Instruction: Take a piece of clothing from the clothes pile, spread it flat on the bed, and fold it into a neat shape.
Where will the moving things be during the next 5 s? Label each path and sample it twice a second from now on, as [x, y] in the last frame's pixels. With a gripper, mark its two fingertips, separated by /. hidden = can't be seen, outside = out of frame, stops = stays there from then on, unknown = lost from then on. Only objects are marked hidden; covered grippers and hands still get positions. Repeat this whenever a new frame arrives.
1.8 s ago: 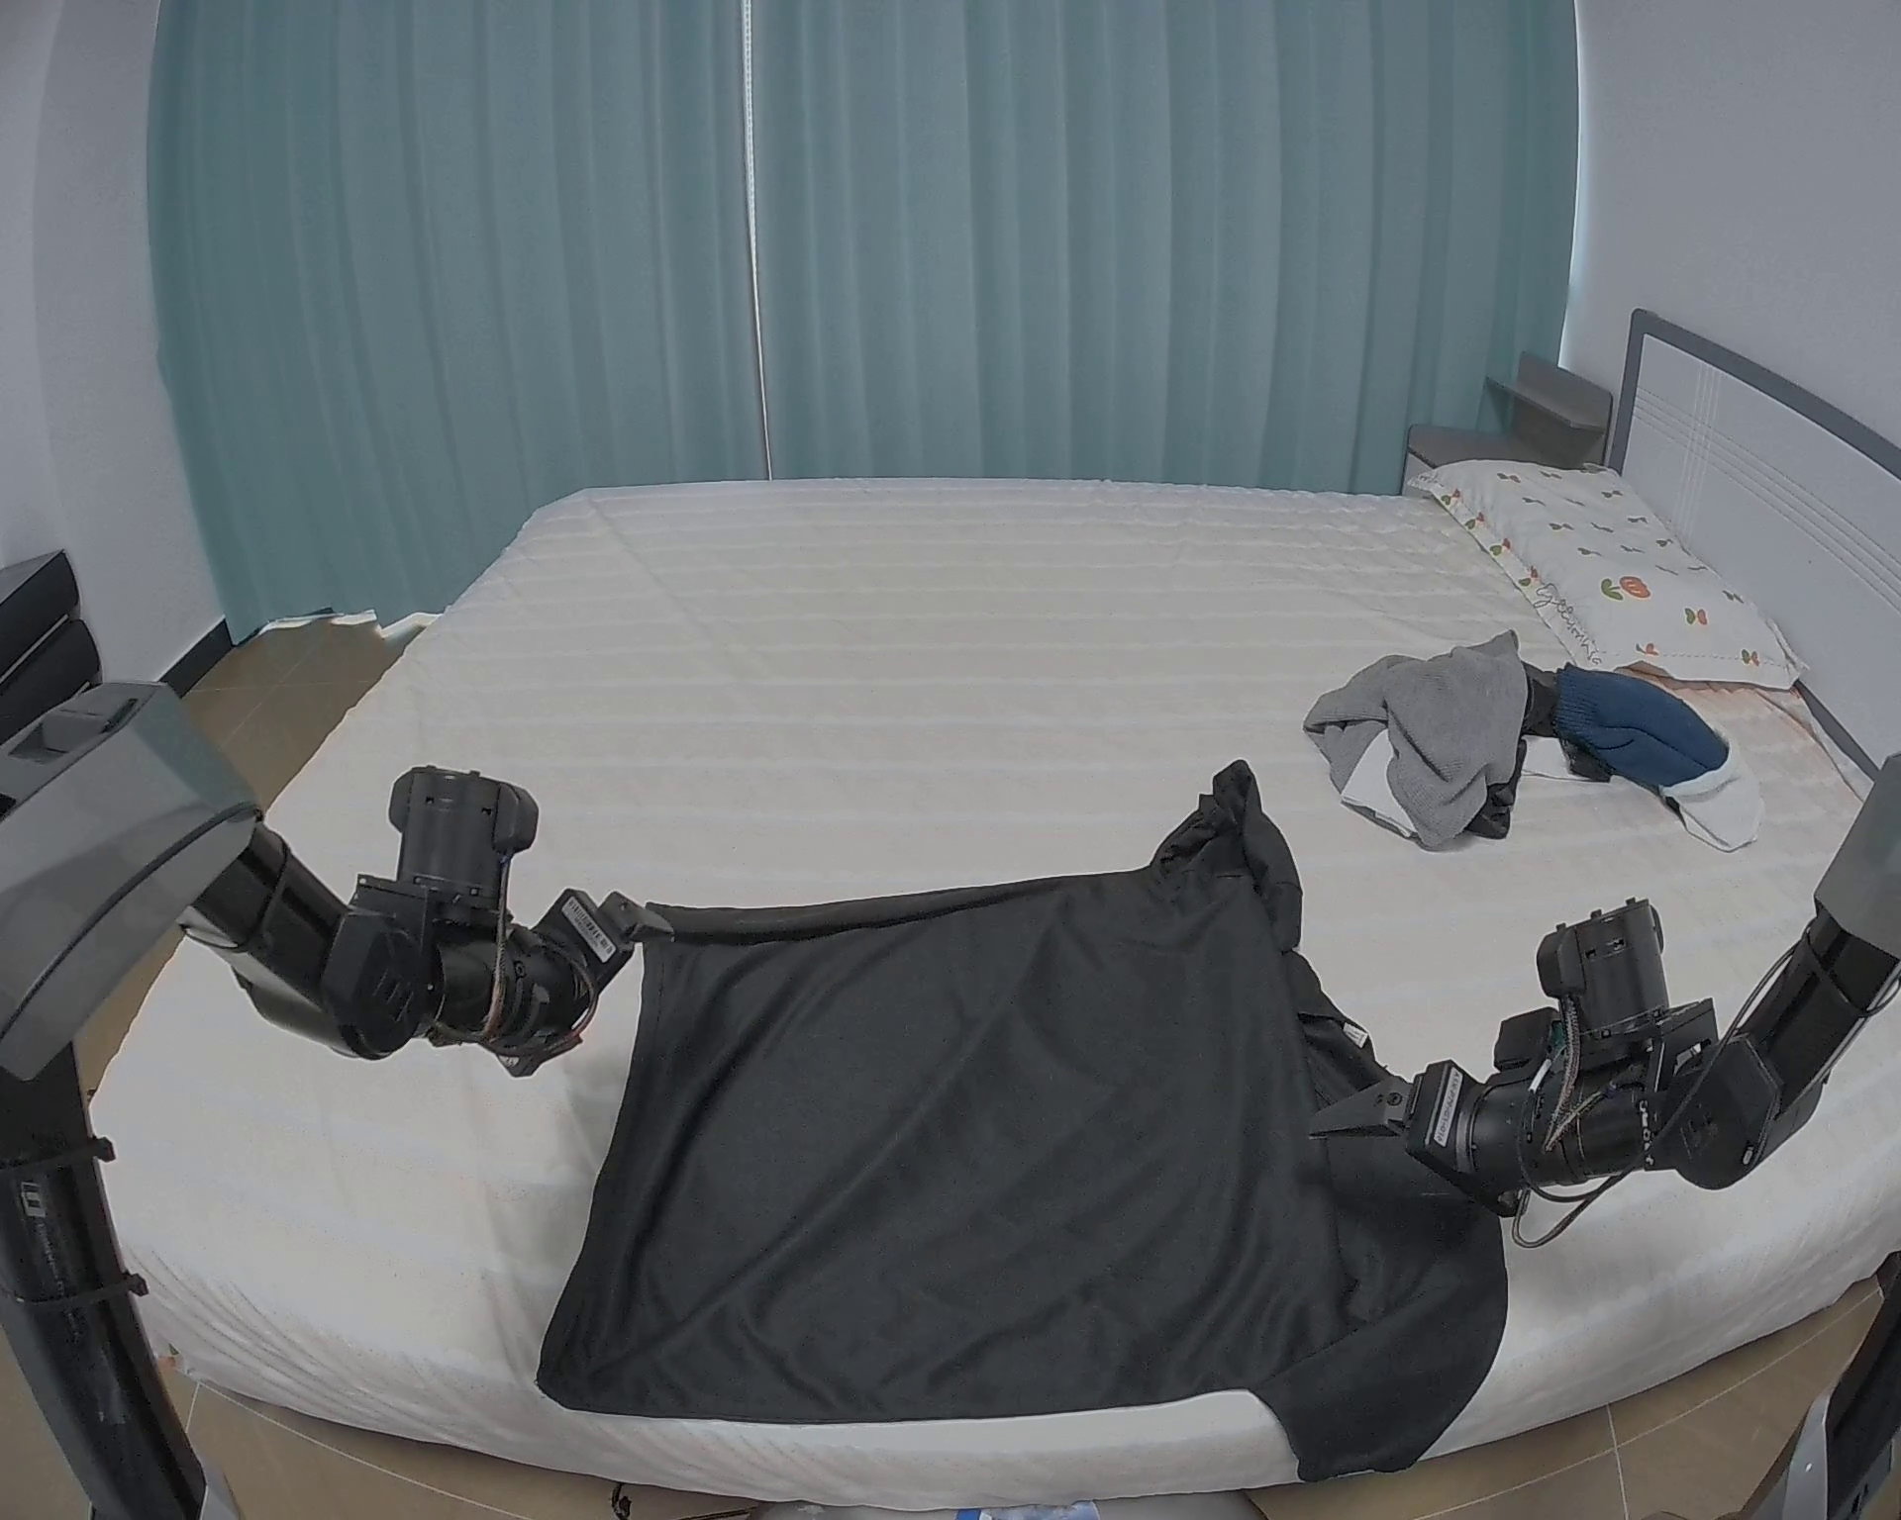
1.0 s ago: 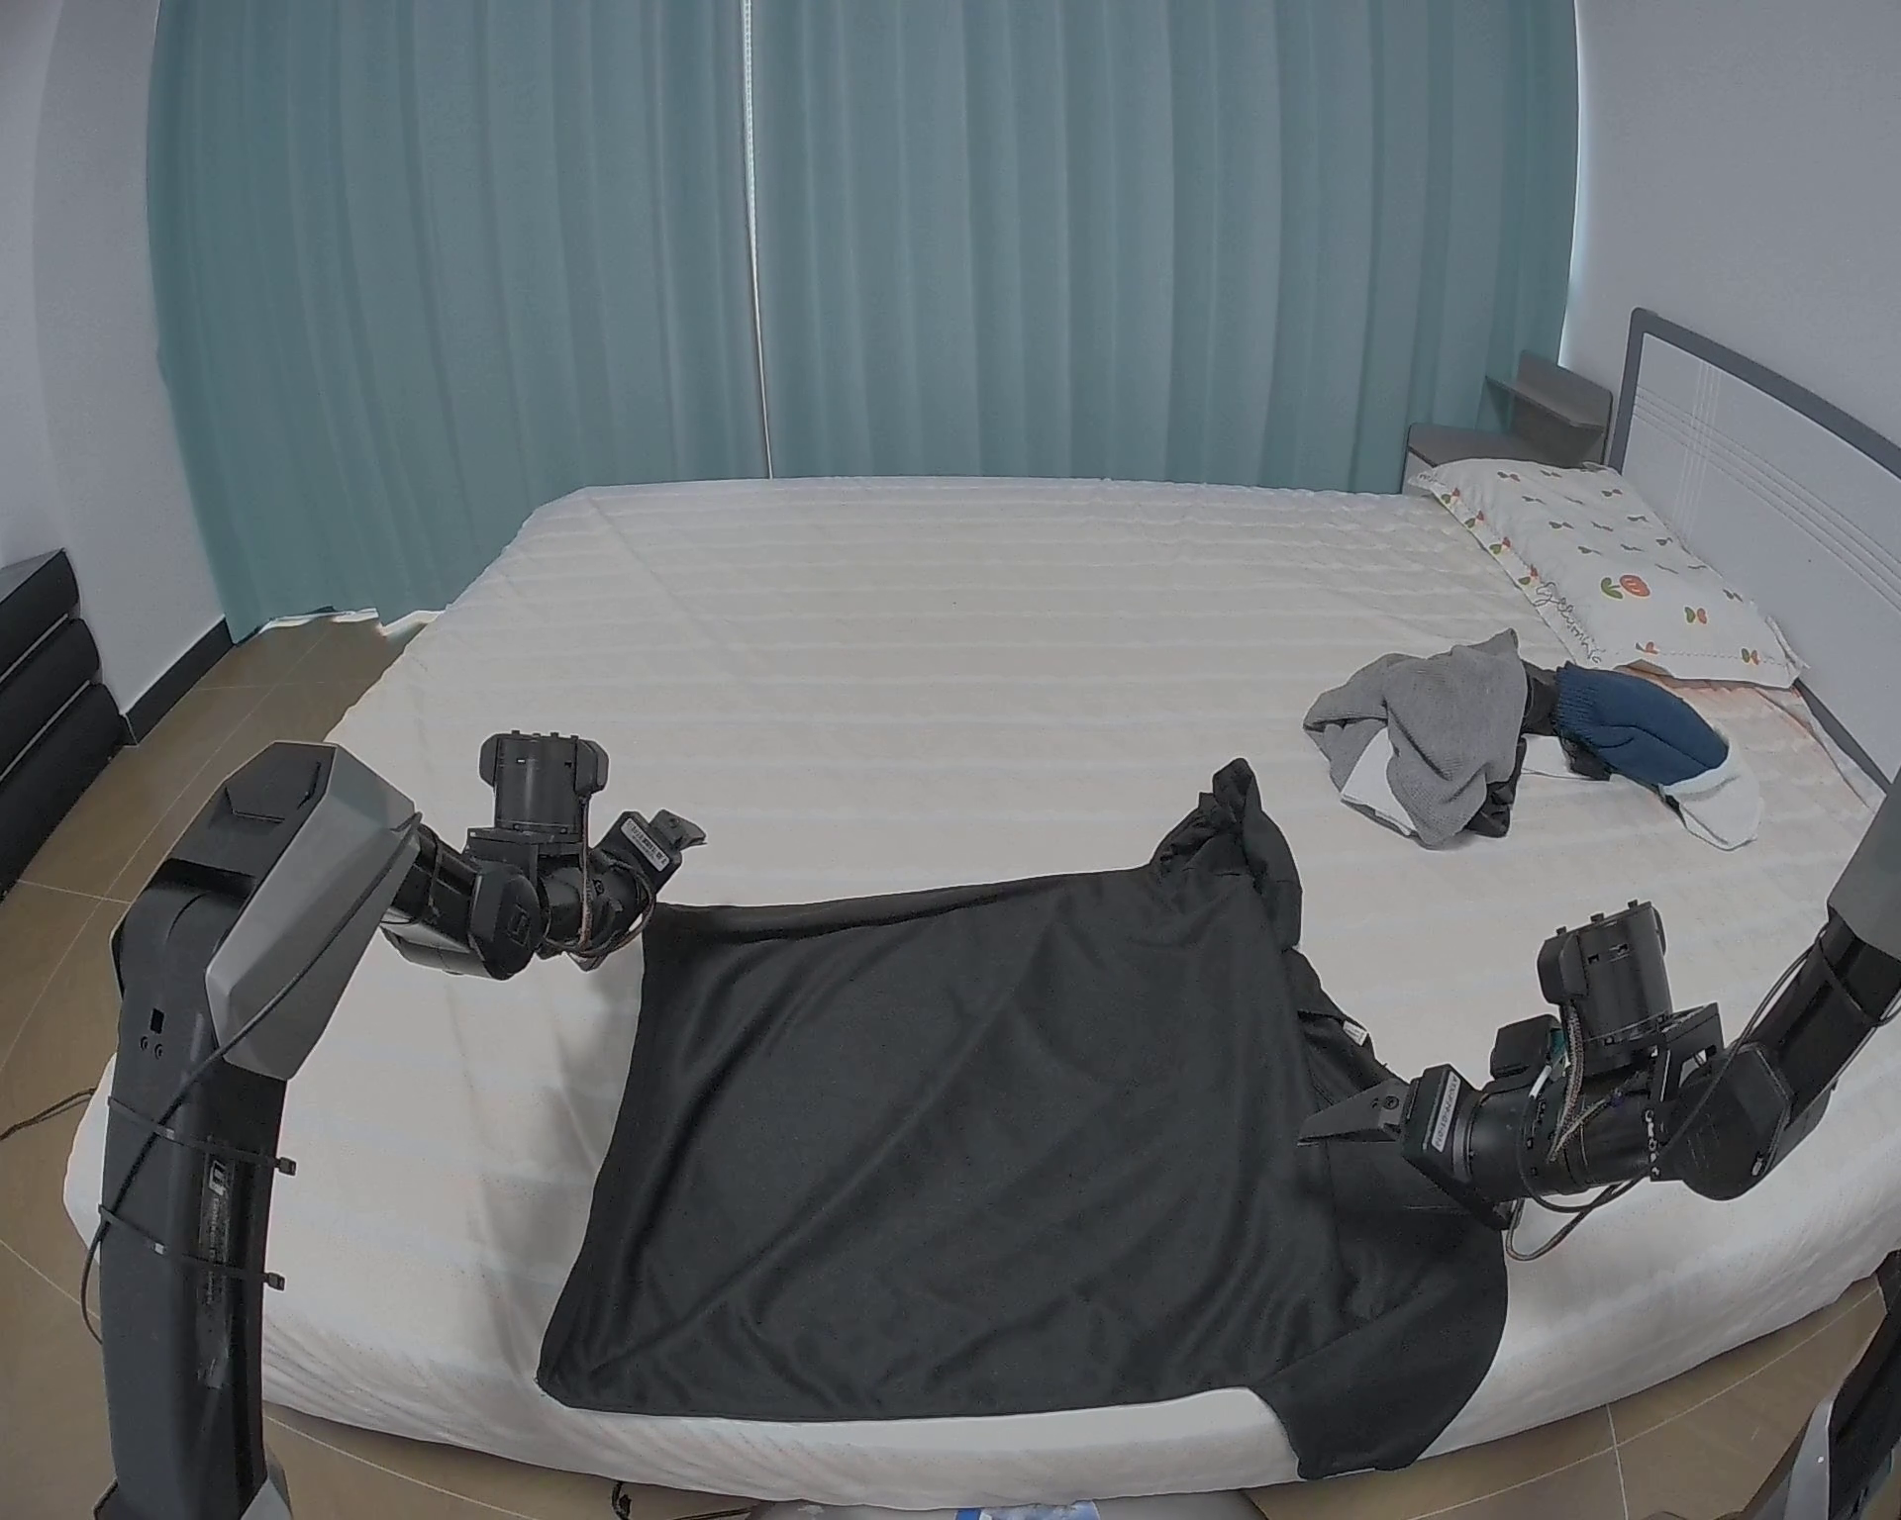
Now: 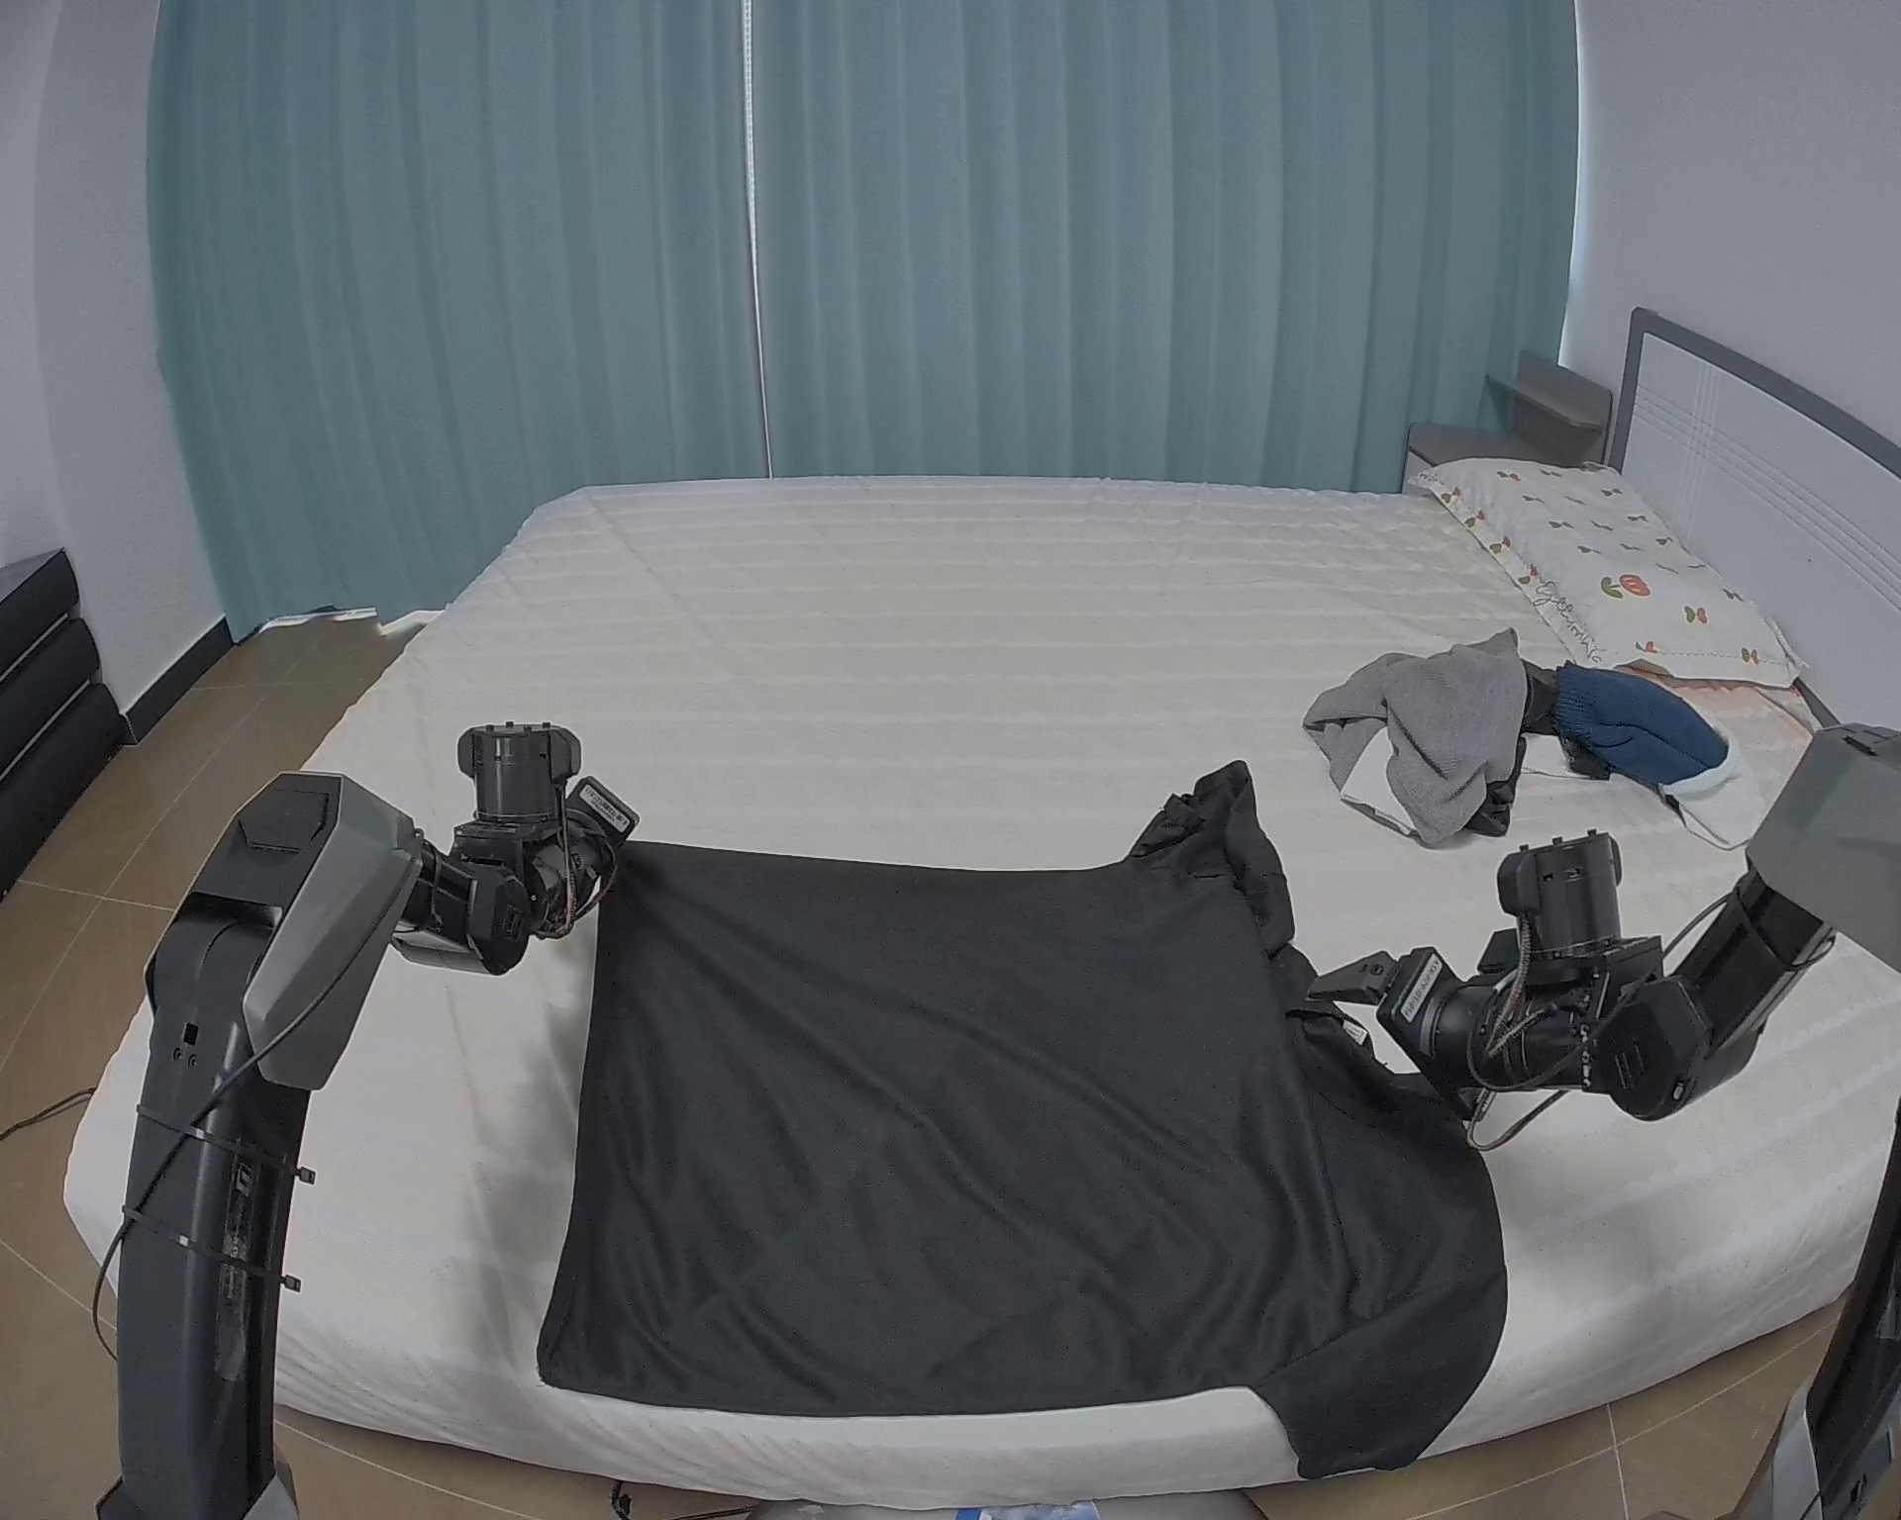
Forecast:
robot's right gripper: [1316, 970]/[1392, 1060] [1265, 937]/[1338, 1028] [1245, 897]/[1317, 981] [1327, 869]/[1389, 955] [1302, 831]/[1367, 920] [1202, 828]/[1276, 913] [1212, 821]/[1283, 901] [1331, 756]/[1391, 832] [1302, 824]/[1385, 866] [1305, 879]/[1340, 892] [1342, 842]/[1348, 845]

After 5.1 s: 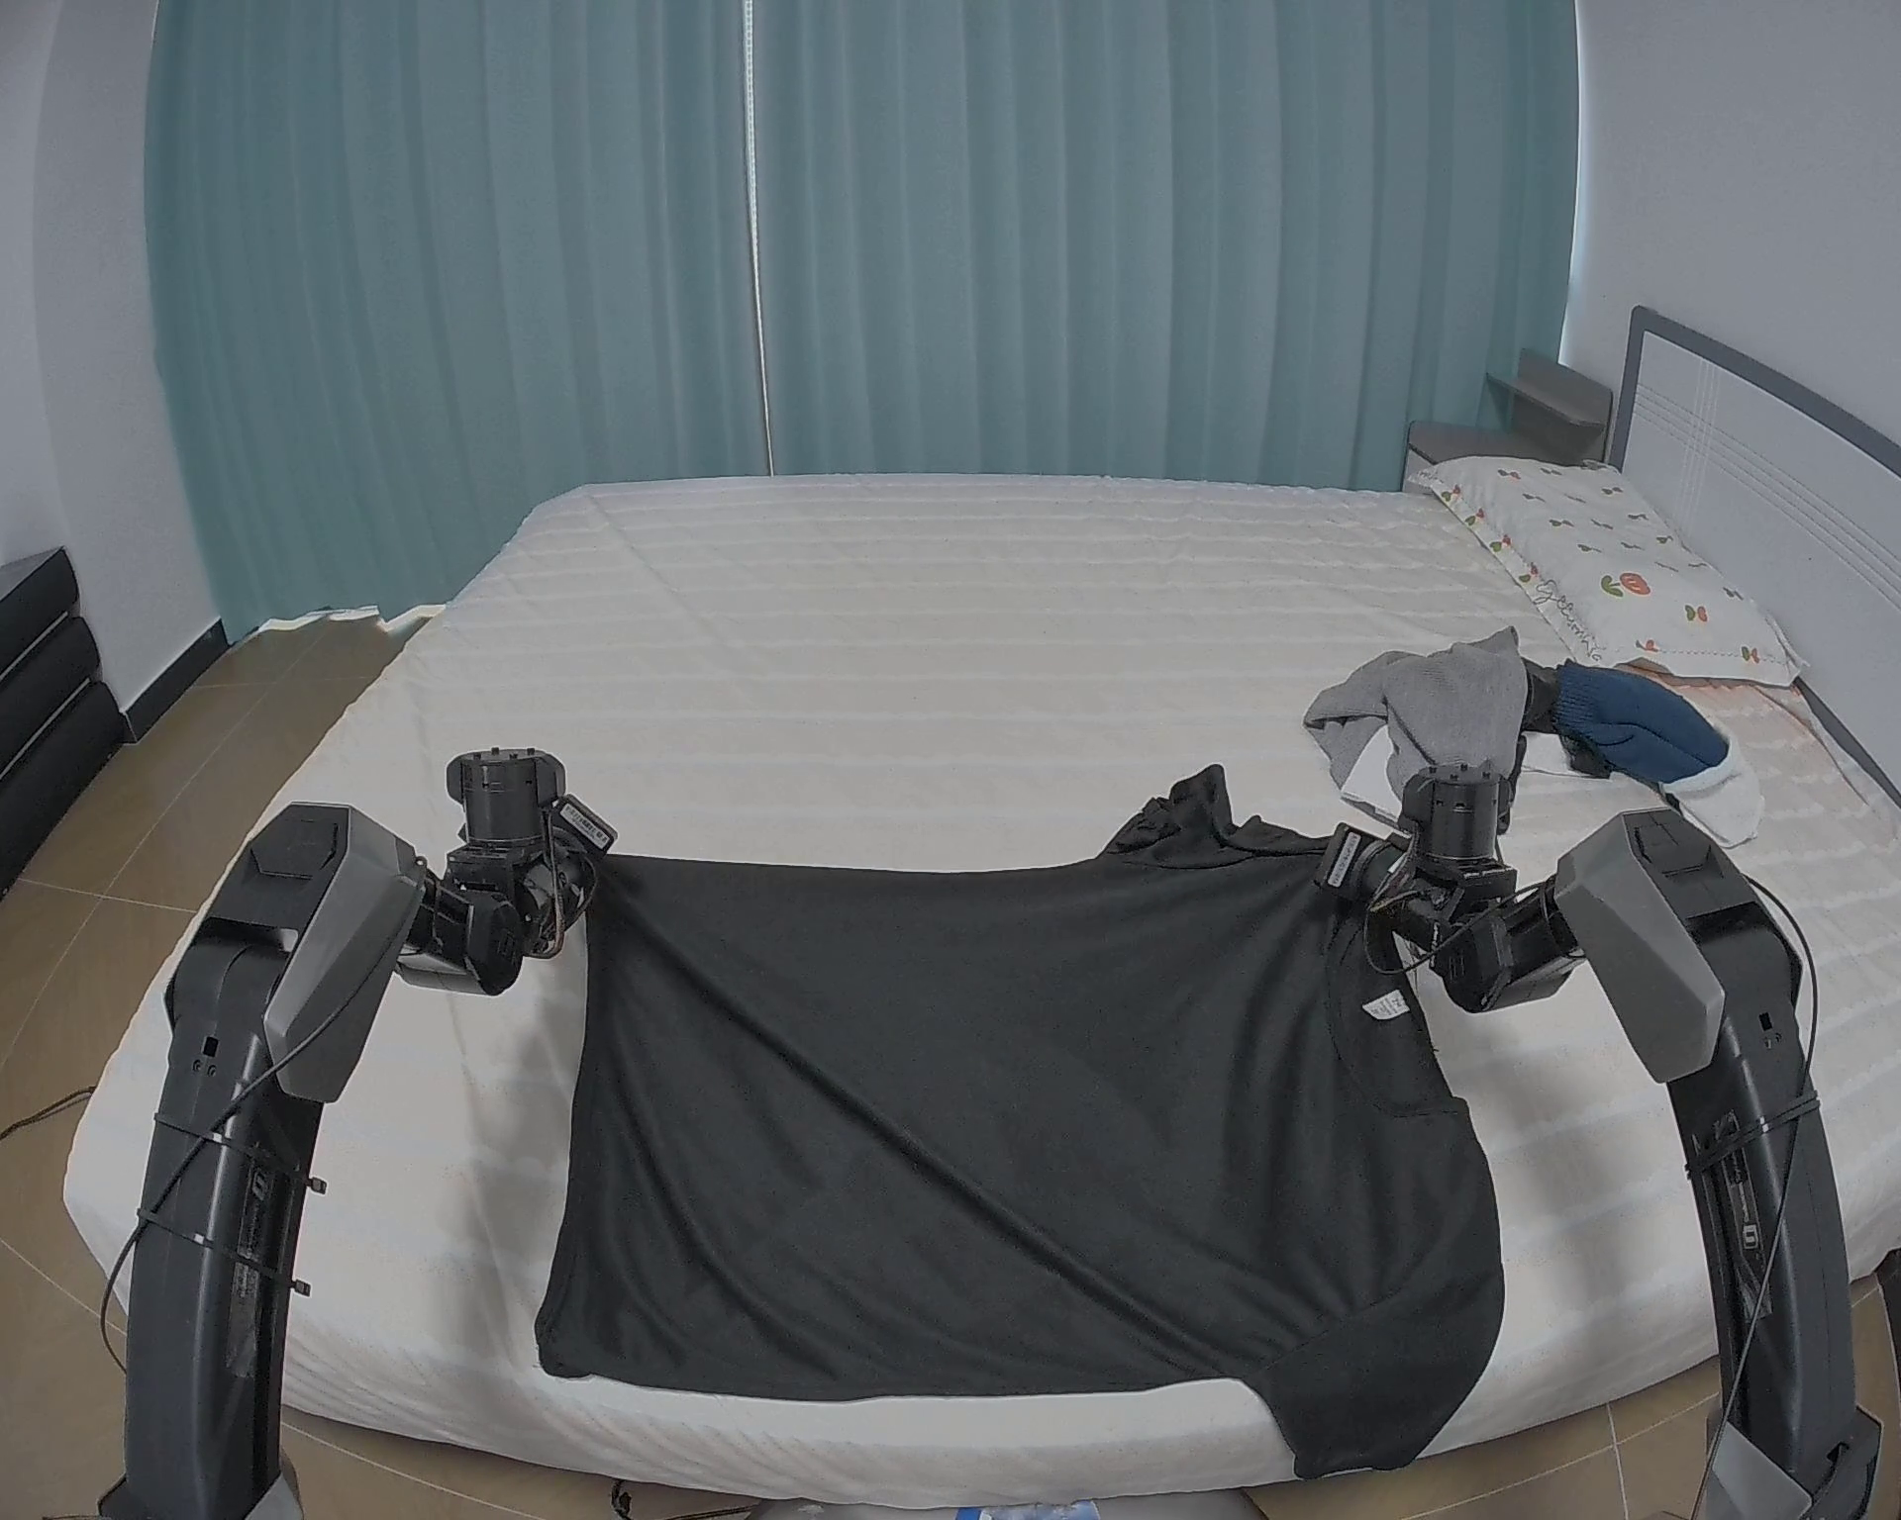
black T-shirt: [1010, 1122] [1043, 1107] [1043, 1113] [1043, 1113] [1043, 1113] [1043, 1099] [1048, 1044] [1001, 1033] [951, 1045] stops
robot's left gripper: [573, 844]/[577, 839] [570, 834]/[574, 830] [562, 862]/[603, 808] [541, 896]/[603, 808] [544, 991]/[618, 893] [575, 1151]/[651, 1043] [581, 1164]/[649, 1048] [582, 1174]/[652, 1058] [527, 1258]/[620, 1171] [470, 1302]/[563, 1227] [468, 1277]/[540, 1212]
robot's right gripper: [1350, 832]/[1356, 835] [1370, 775]/[1375, 778] [1328, 785]/[1406, 823] [1341, 847]/[1428, 888] [1397, 909]/[1476, 978] [1444, 1026]/[1506, 1117] [1442, 1044]/[1504, 1134] [1434, 1059]/[1496, 1147] [1421, 1087]/[1487, 1172] [1414, 1103]/[1482, 1186] [1407, 1113]/[1475, 1195]

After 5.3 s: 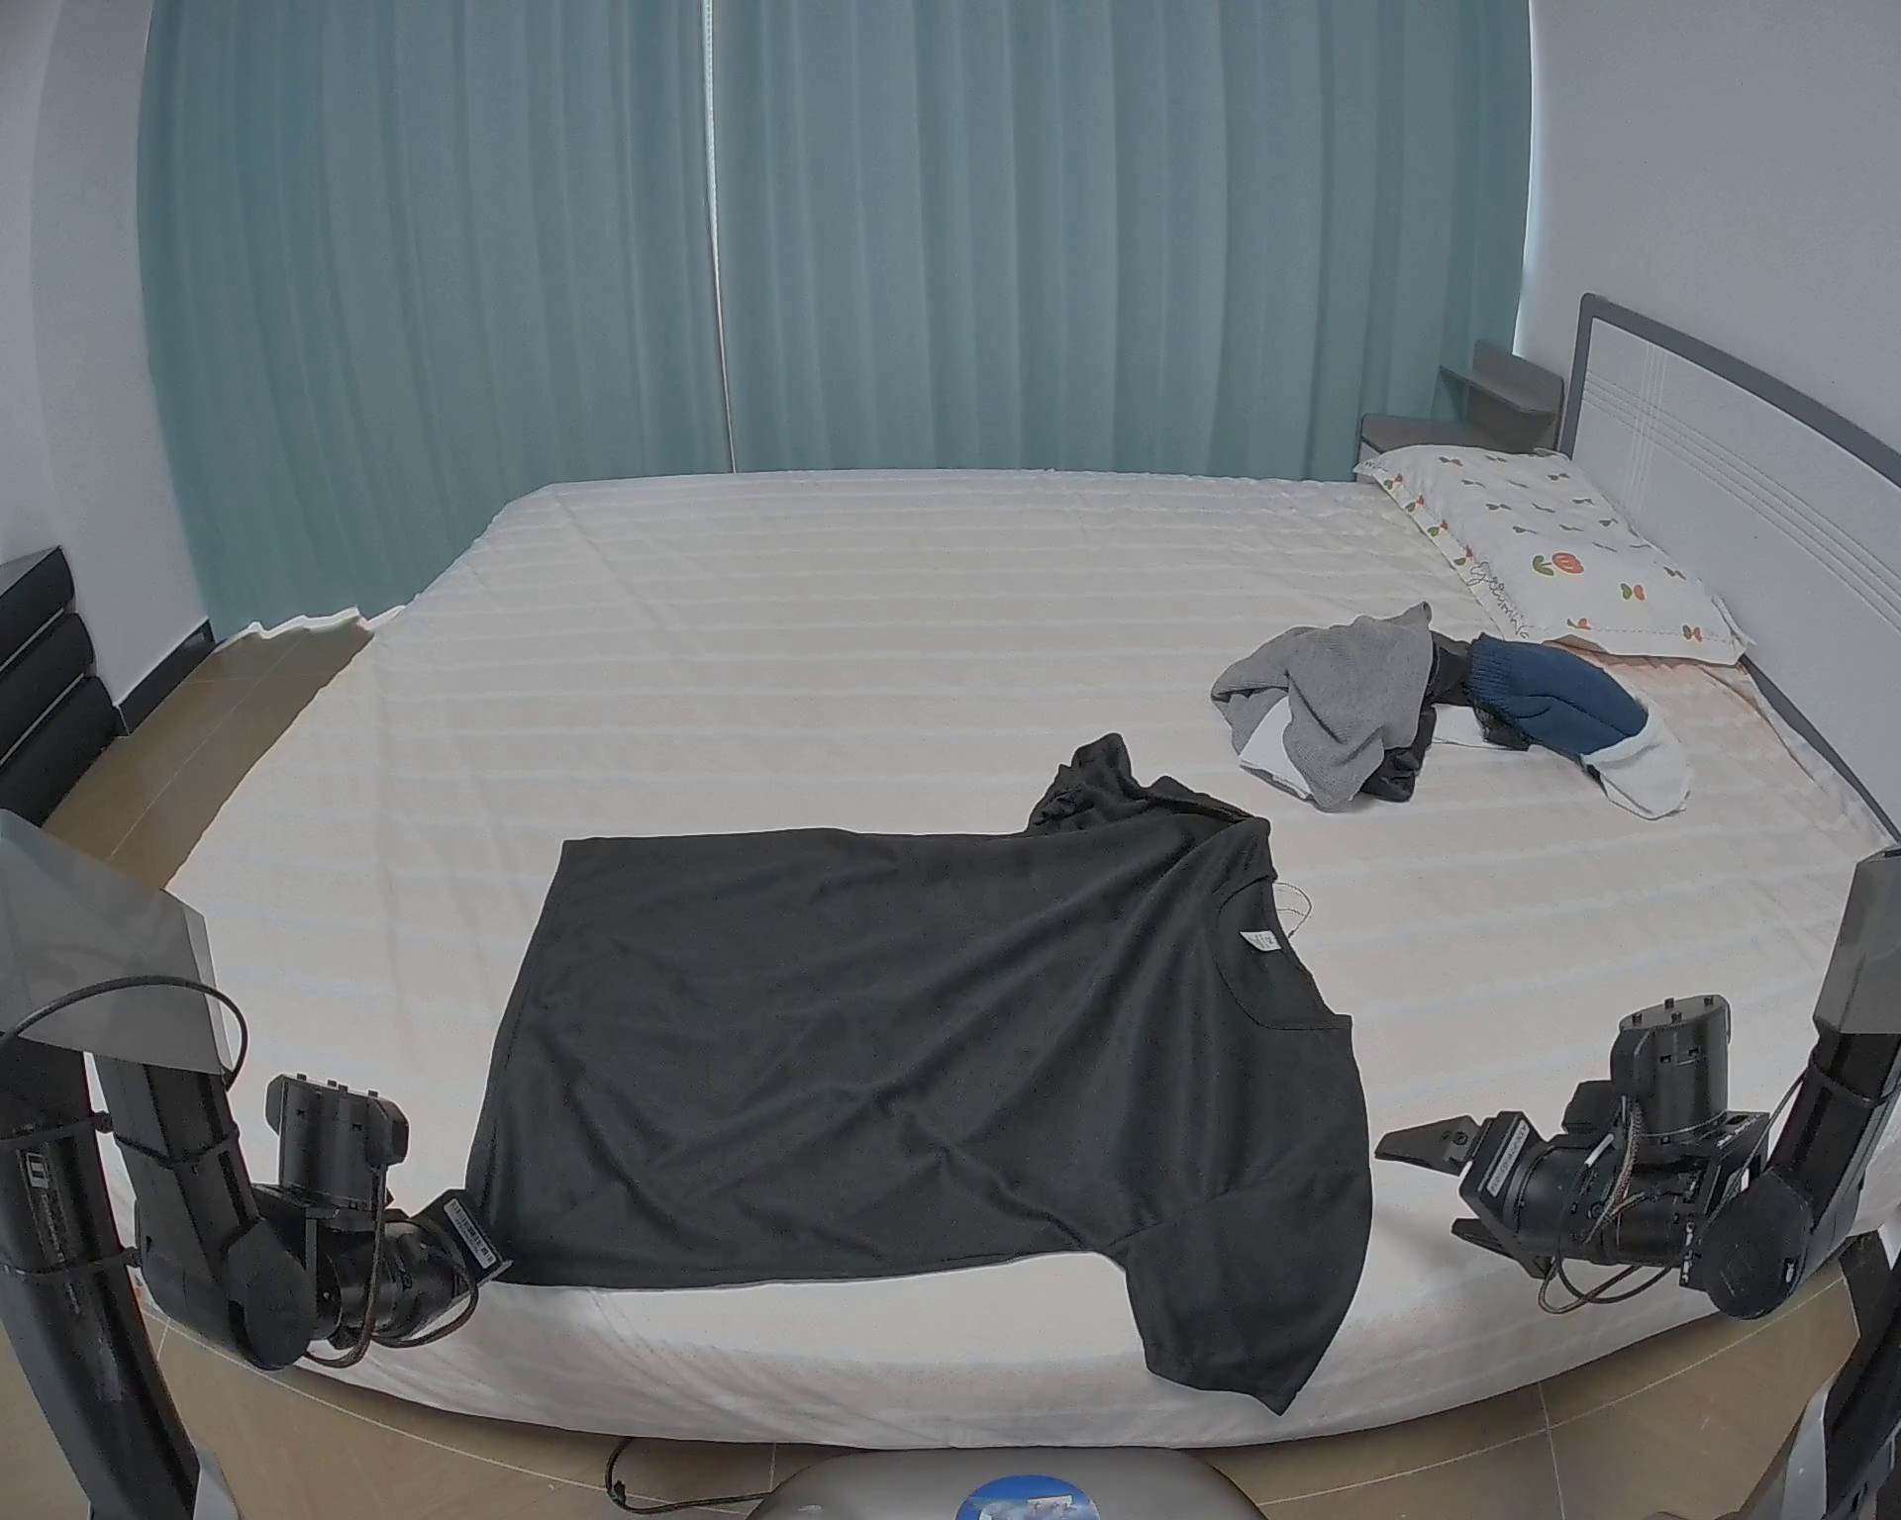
black T-shirt: [942, 1048] [939, 1048] [939, 1048] [939, 1048] [941, 1061] [942, 1072] [942, 1076] [942, 1078] [962, 1079] [1001, 1085] [1028, 1119]
robot's left gripper: [482, 1264]/[487, 1260] [465, 1264]/[470, 1260] [462, 1259]/[468, 1256] [462, 1258]/[468, 1254] [449, 1263]/[455, 1260] [443, 1288]/[449, 1286] [433, 1299]/[482, 1276] [396, 1263]/[497, 1207] [381, 1235]/[475, 1168] [381, 1232]/[475, 1165] [387, 1222]/[476, 1149]
robot's right gripper: [1381, 1137]/[1455, 1215] [1315, 1169]/[1396, 1236] [1282, 1191]/[1367, 1246] [1341, 1229]/[1345, 1232] [1388, 1259]/[1393, 1262] [1395, 1299]/[1400, 1301] [1359, 1275]/[1422, 1293] [1355, 1233]/[1444, 1267] [1388, 1175]/[1468, 1220] stops

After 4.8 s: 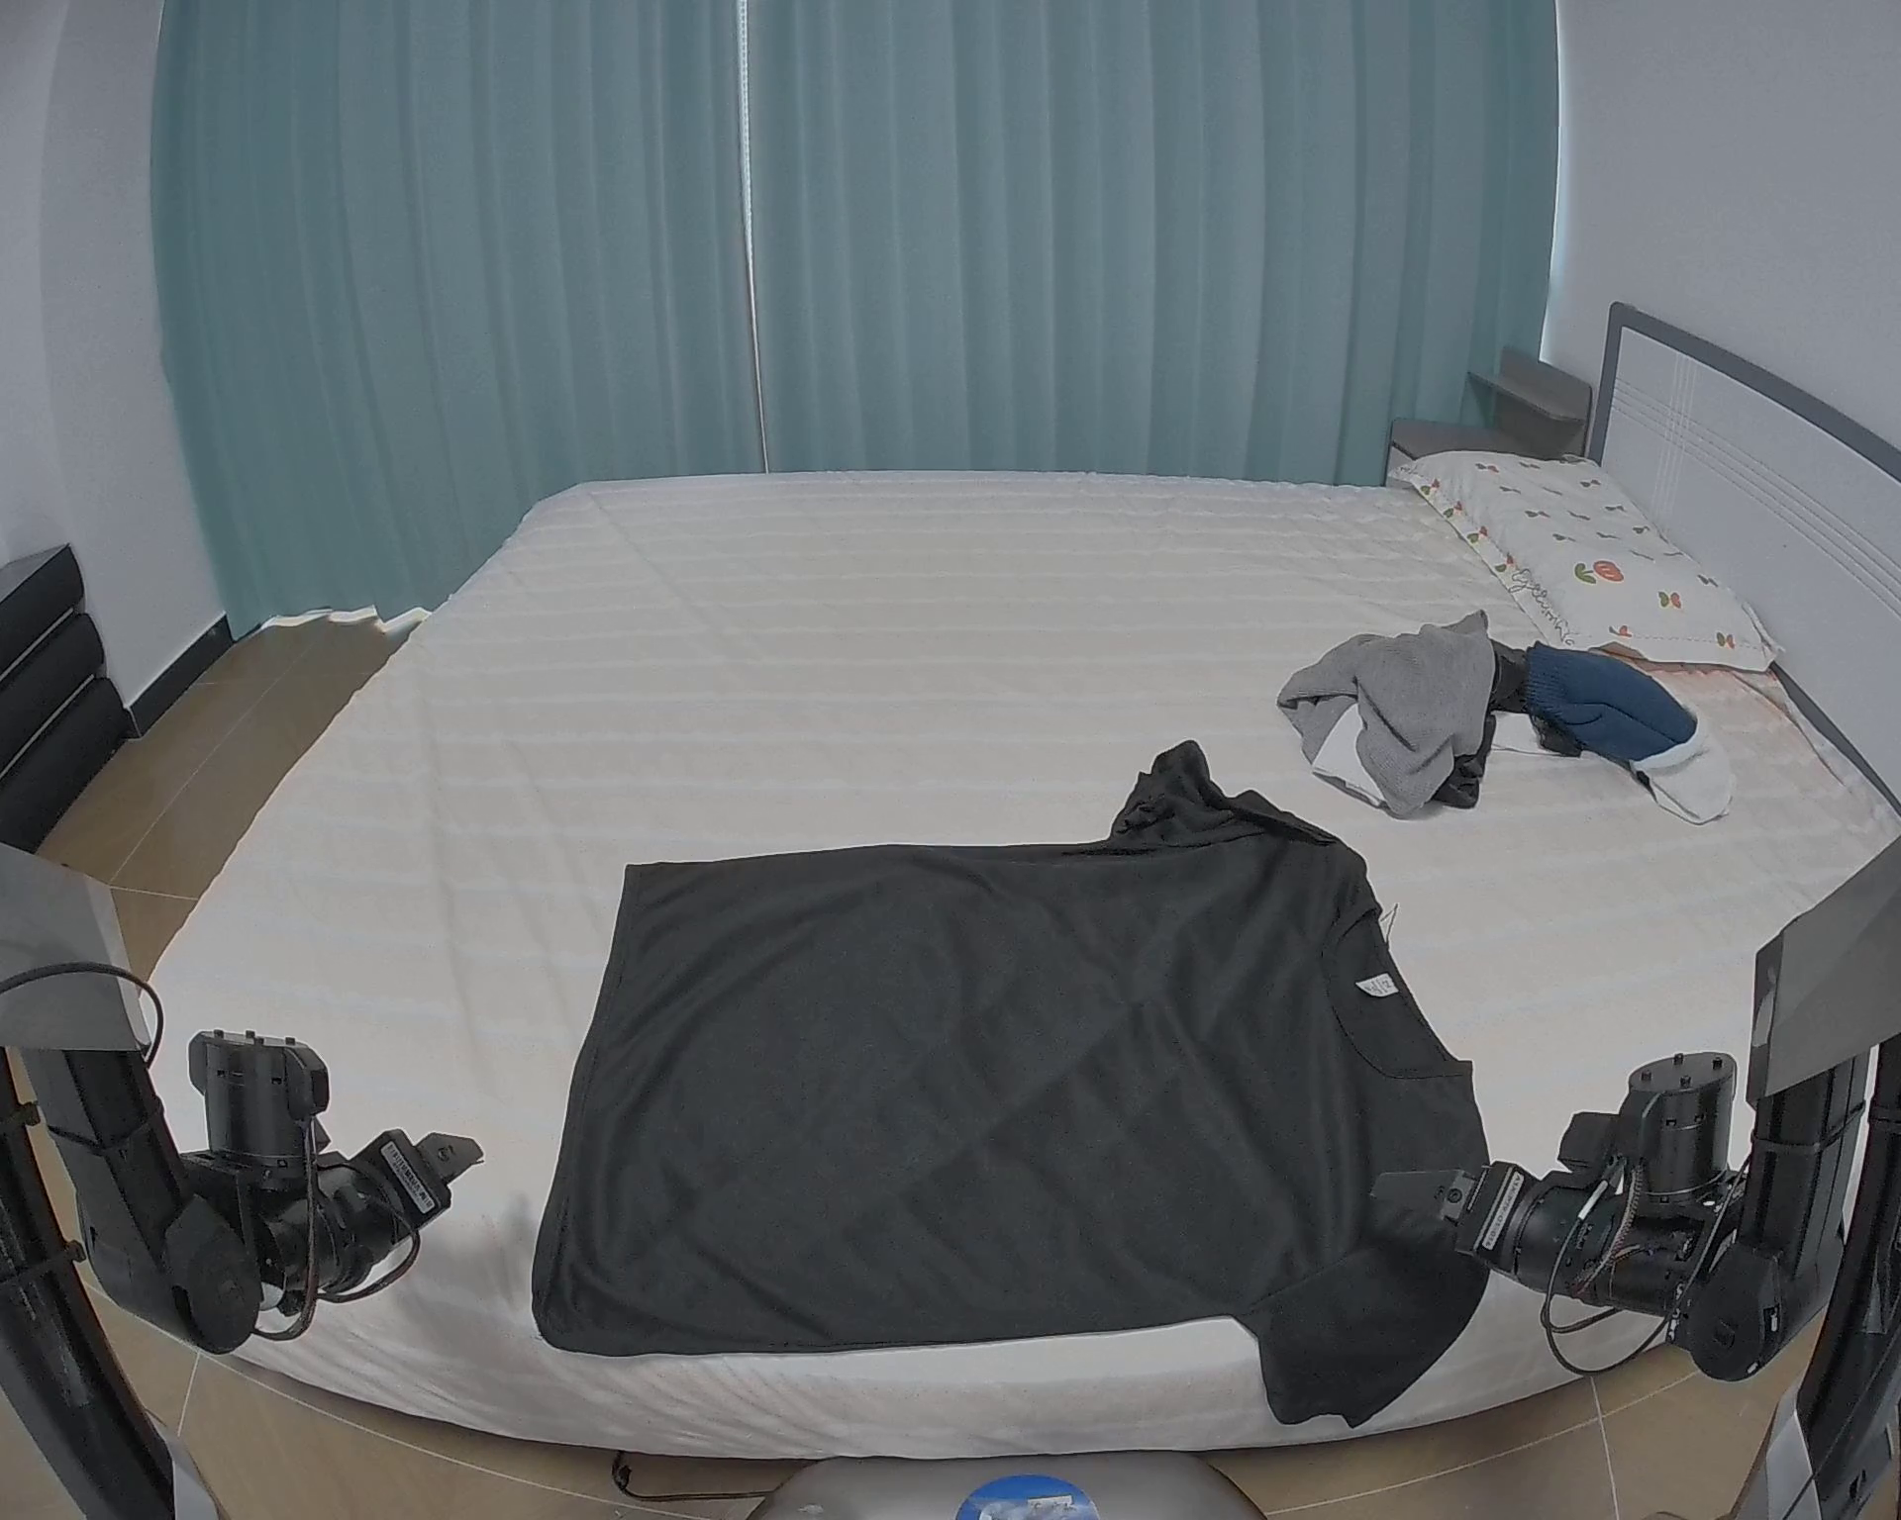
black T-shirt: [1028, 1093] [1028, 1158] stops
robot's left gripper: [383, 1223]/[473, 1151] [411, 1226]/[497, 1147] [450, 1235]/[530, 1148] [469, 1231]/[542, 1137] [490, 1238]/[555, 1137] [496, 1243]/[561, 1141] [500, 1199]/[563, 1095] [556, 1014]/[619, 906] [586, 915]/[657, 829] [591, 941]/[657, 872] [601, 904]/[605, 899]
robot's right gripper: [1386, 1170]/[1467, 1217] [1387, 1165]/[1465, 1216] [1349, 1035]/[1424, 1096] [1267, 861]/[1349, 933] [1207, 827]/[1291, 893] [1236, 794]/[1310, 856] [1341, 749]/[1404, 811] [1330, 771]/[1395, 833] [1319, 781]/[1386, 843] [1317, 782]/[1387, 842] [1316, 810]/[1387, 865]

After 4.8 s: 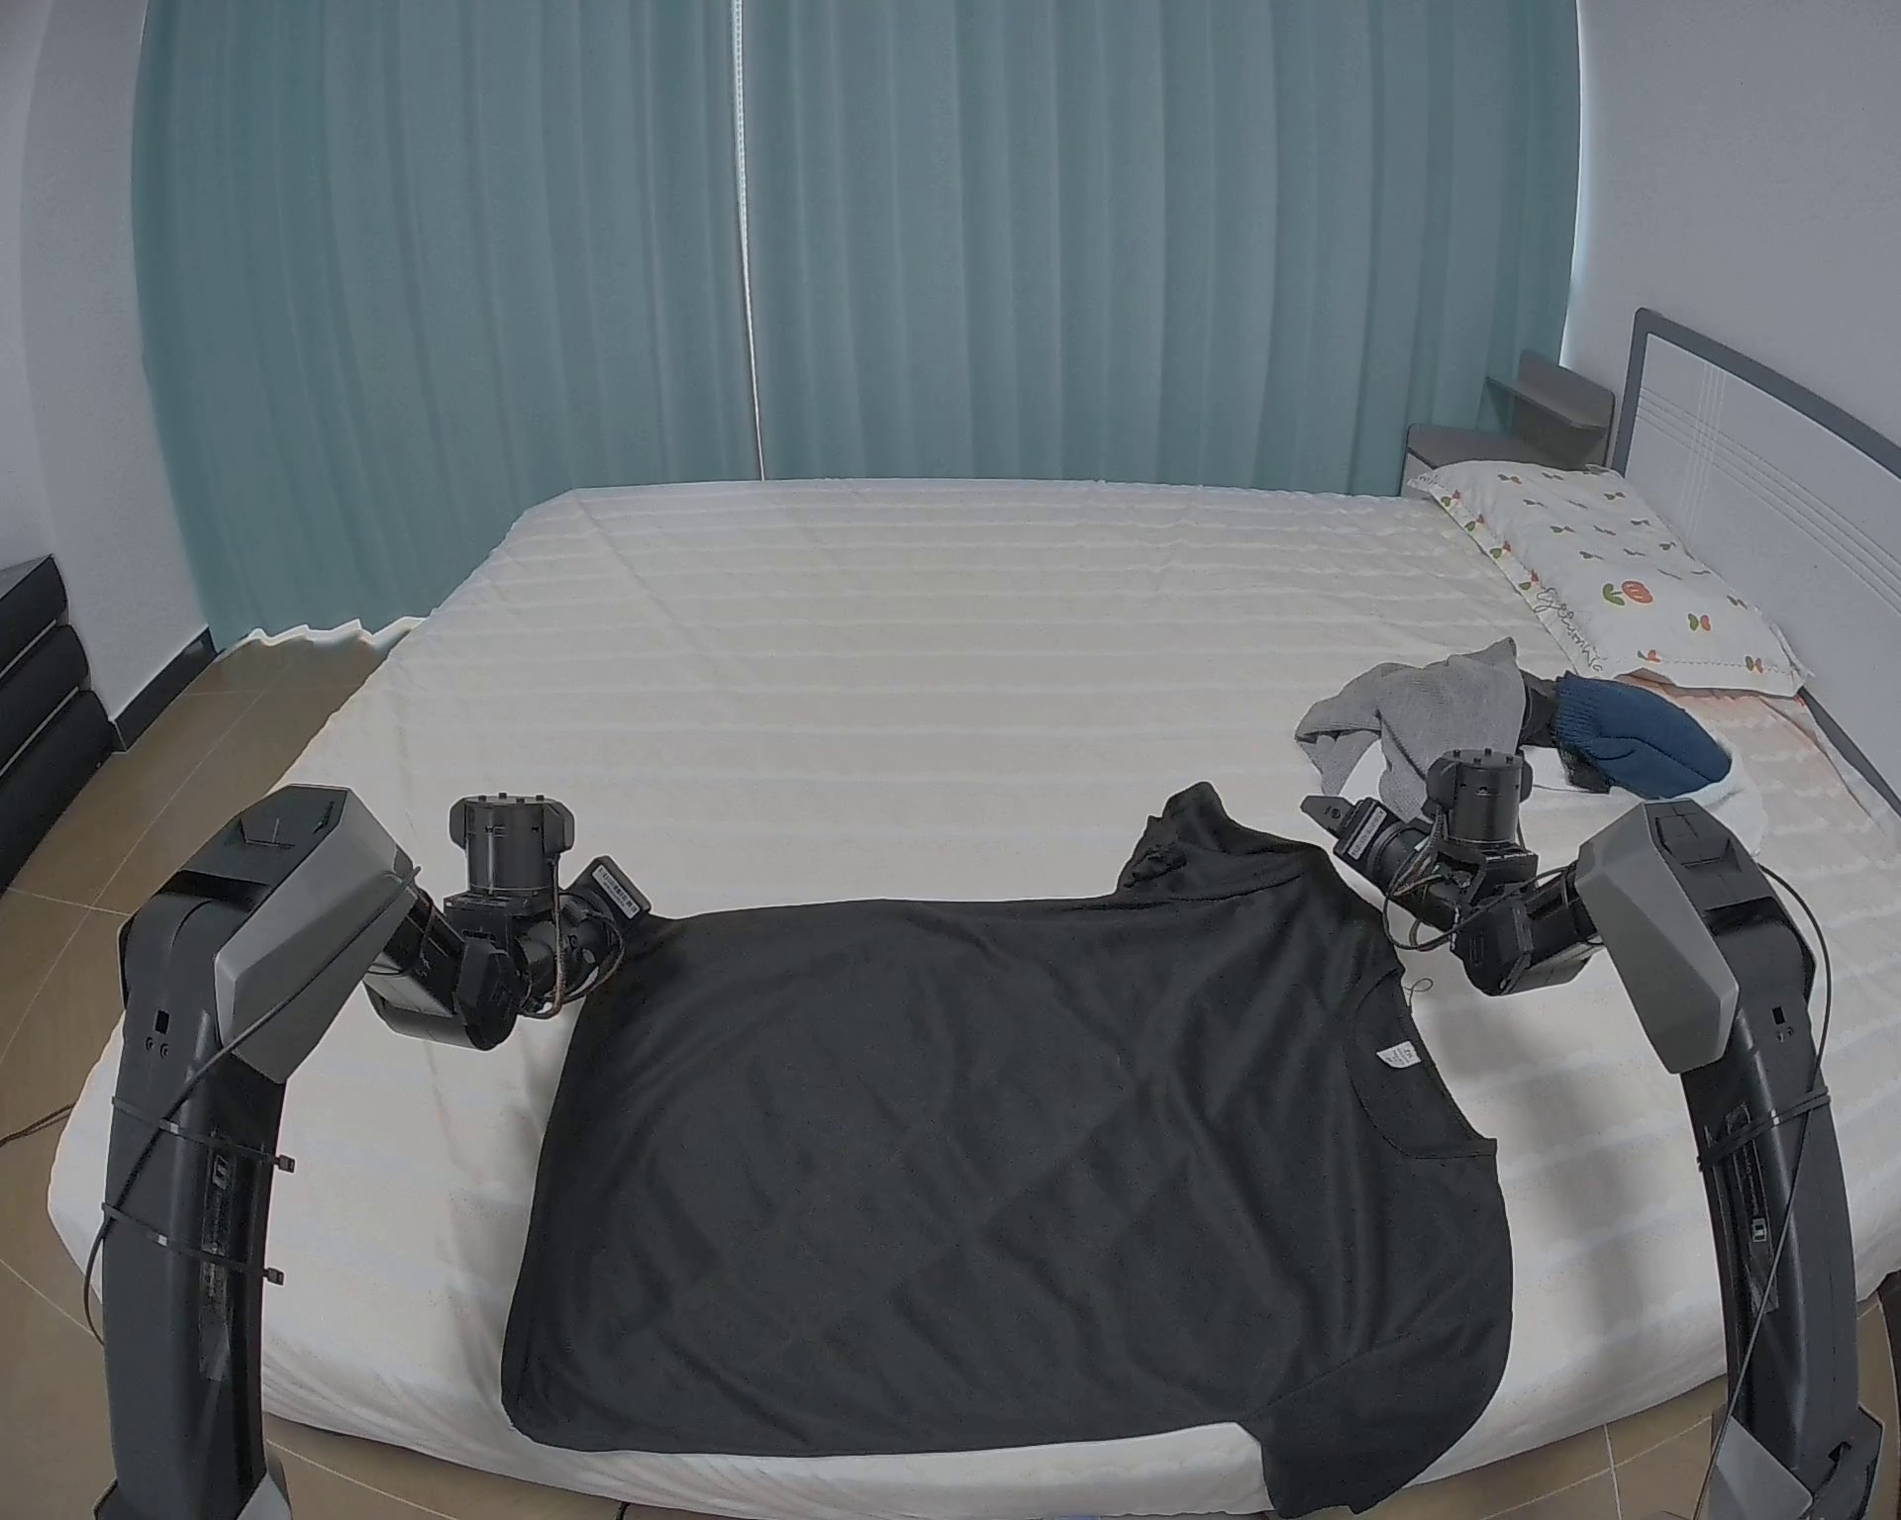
black T-shirt: [1019, 1167] [1010, 1161] [1010, 1161] [1010, 1161] [1005, 1152] [1004, 1151] [1004, 1152] [1005, 1140] [1007, 1125] [1022, 1099] [1029, 1118]
robot's left gripper: [621, 915]/[626, 910] [580, 886]/[584, 881] [579, 880]/[583, 876] [580, 879]/[584, 874] [572, 849]/[576, 845] [577, 863]/[582, 858] [578, 866]/[582, 861] [578, 872]/[582, 868] [575, 853]/[579, 849] [580, 853]/[584, 849] [603, 881]/[607, 877]
robot's right gripper: [1314, 797]/[1386, 853] [1311, 817]/[1382, 871] [1294, 823]/[1365, 871] [1328, 844]/[1332, 847] [1362, 773]/[1366, 776] [1304, 806]/[1351, 835] [1275, 831]/[1345, 873] [1313, 832]/[1317, 835] [1350, 775]/[1354, 778] [1362, 742]/[1366, 745] [1345, 806]/[1353, 810]

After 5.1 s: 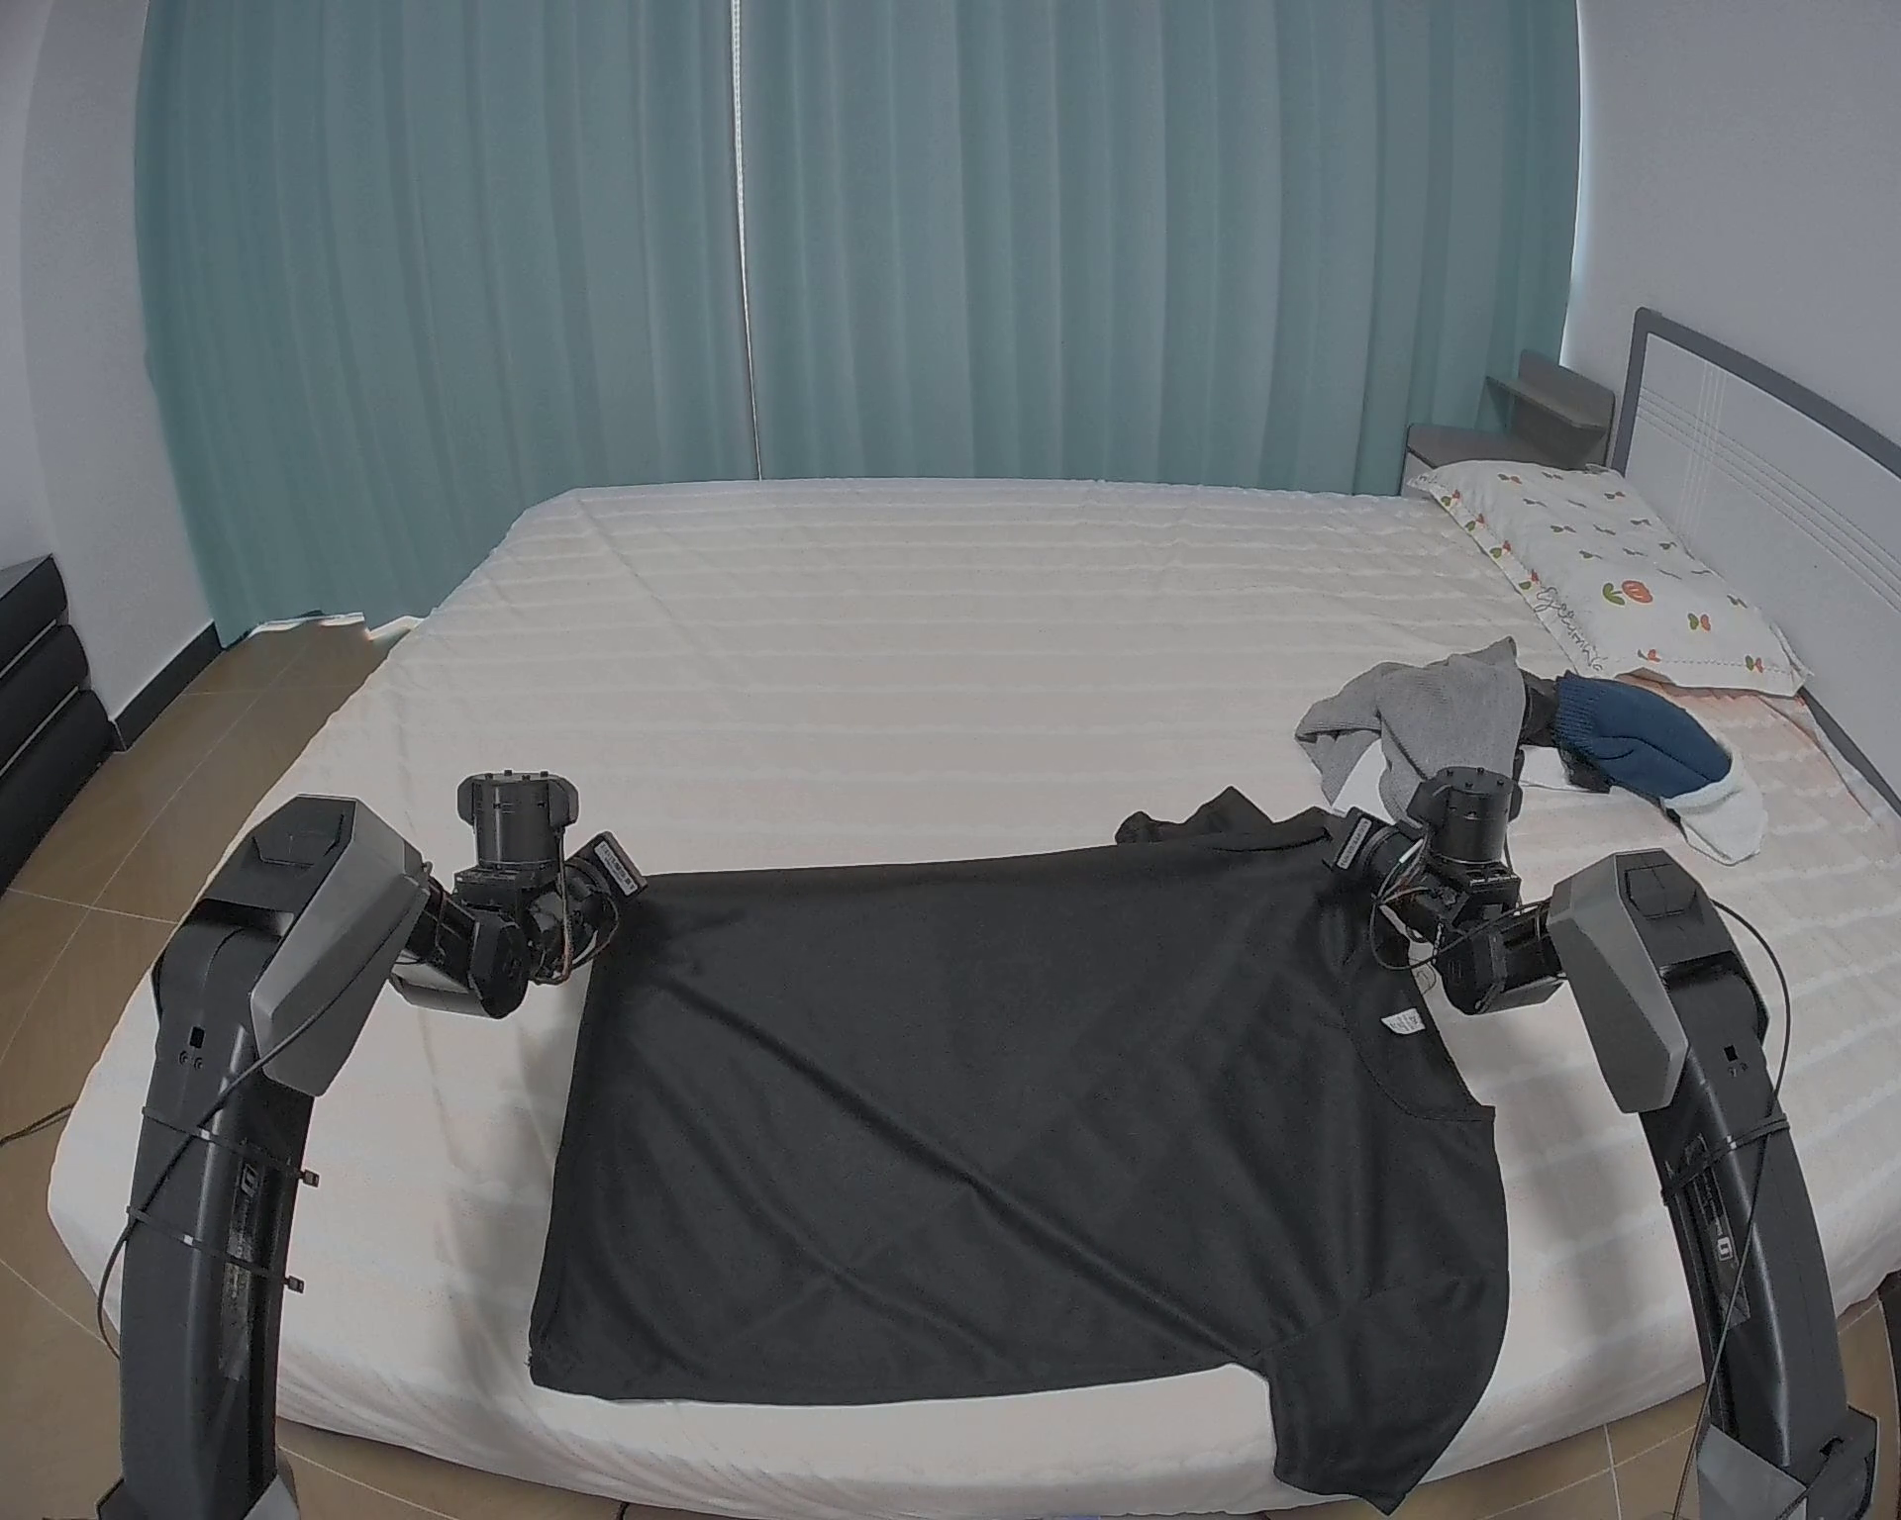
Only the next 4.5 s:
black T-shirt: [1031, 1122] [1028, 1125] [1028, 1125] [1028, 1093] [1028, 1045] stops
robot's left gripper: [601, 889]/[615, 878] [544, 915]/[625, 849] [503, 968]/[588, 891] [479, 1196]/[567, 1108] [520, 1202]/[603, 1118] [536, 1210]/[628, 1141] [583, 1227]/[588, 1223] [544, 1239]/[550, 1237] [512, 1225]/[518, 1223] [502, 1221]/[508, 1218]
robot's right gripper: [1334, 809]/[1360, 822] [1338, 771]/[1412, 817] [1372, 842]/[1447, 903] [1432, 1016]/[1505, 1095] [1444, 1058]/[1512, 1137] [1443, 1065]/[1510, 1144] [1443, 1066]/[1509, 1146] [1437, 1098]/[1506, 1174] [1423, 1168]/[1503, 1226] [1409, 1190]/[1488, 1246]

